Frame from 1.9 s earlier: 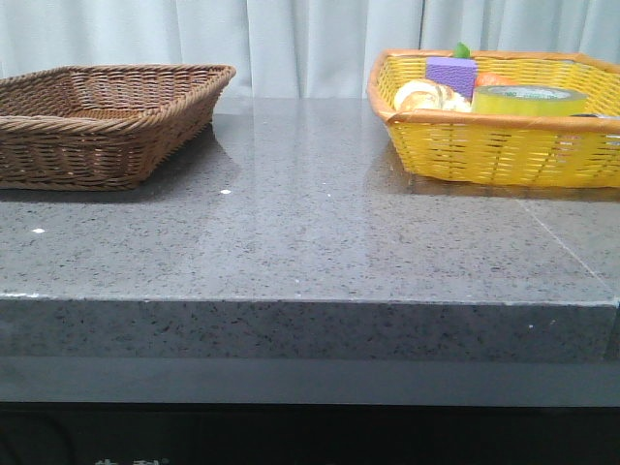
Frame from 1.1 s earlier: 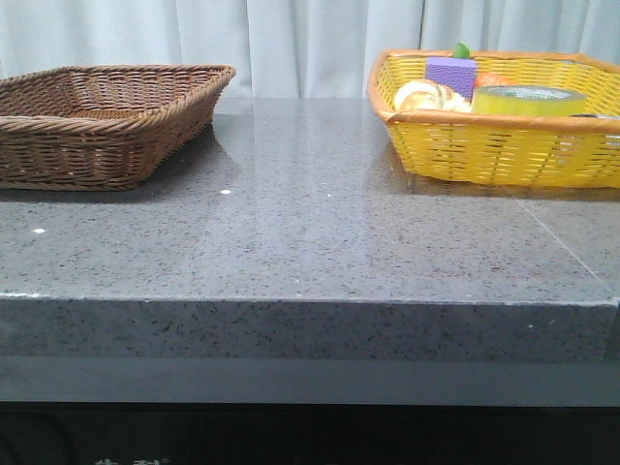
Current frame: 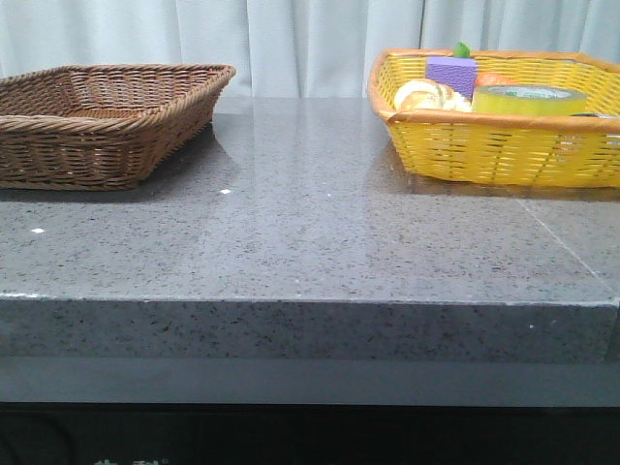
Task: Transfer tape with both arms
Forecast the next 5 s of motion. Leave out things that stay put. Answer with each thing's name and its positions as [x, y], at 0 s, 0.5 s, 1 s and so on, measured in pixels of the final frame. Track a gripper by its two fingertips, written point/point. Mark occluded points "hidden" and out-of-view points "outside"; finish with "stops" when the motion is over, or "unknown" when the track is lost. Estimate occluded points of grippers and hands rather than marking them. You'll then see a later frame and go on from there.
yellow tape roll: [530, 112] [530, 112] [530, 112] [530, 112] [530, 112] [530, 112] [522, 101] [488, 50] [451, 2] [294, 123] [259, 193]
robot's right gripper: outside outside outside outside outside [546, 84]/[600, 98] [559, 100]/[582, 105] [575, 48]/[596, 54] outside [315, 76]/[342, 79] [293, 130]/[328, 131]

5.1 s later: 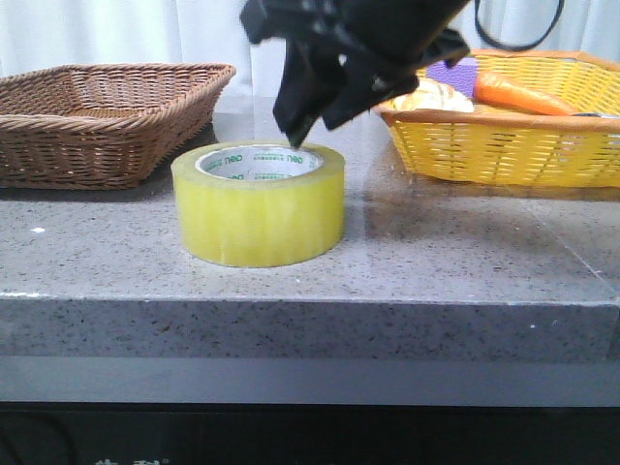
yellow tape roll: [258, 203] [258, 203] [258, 203] [258, 203] [258, 203] [258, 204] [259, 206] [260, 209] [292, 157] [218, 52] [92, 16]
robot's left gripper: outside outside outside outside outside [77, 140]/[162, 116] [167, 170]/[235, 155] [190, 178]/[216, 173] [197, 168]/[216, 164] outside outside
robot's right gripper: [292, 118]/[330, 120] outside outside outside stops

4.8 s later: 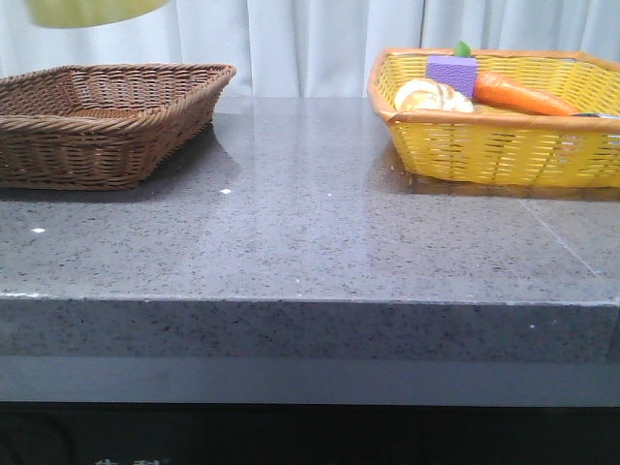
yellow tape roll: [95, 1] [86, 48] [78, 94] [75, 110] stops
robot's left gripper: outside [15, 80]/[31, 78] [7, 63]/[36, 58] outside outside outside stops

